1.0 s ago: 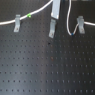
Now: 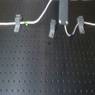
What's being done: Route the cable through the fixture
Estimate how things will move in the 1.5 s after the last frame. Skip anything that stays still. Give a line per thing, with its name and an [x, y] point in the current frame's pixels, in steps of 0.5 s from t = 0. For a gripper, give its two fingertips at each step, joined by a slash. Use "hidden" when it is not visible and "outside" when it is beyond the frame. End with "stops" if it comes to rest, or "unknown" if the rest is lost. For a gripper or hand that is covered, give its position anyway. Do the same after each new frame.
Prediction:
white cable with green and blue tape: [48, 20] [48, 21] [48, 22] [48, 24]
robot gripper: outside [58, 4]/[59, 2] [54, 8]/[54, 5] [47, 17]/[48, 14]

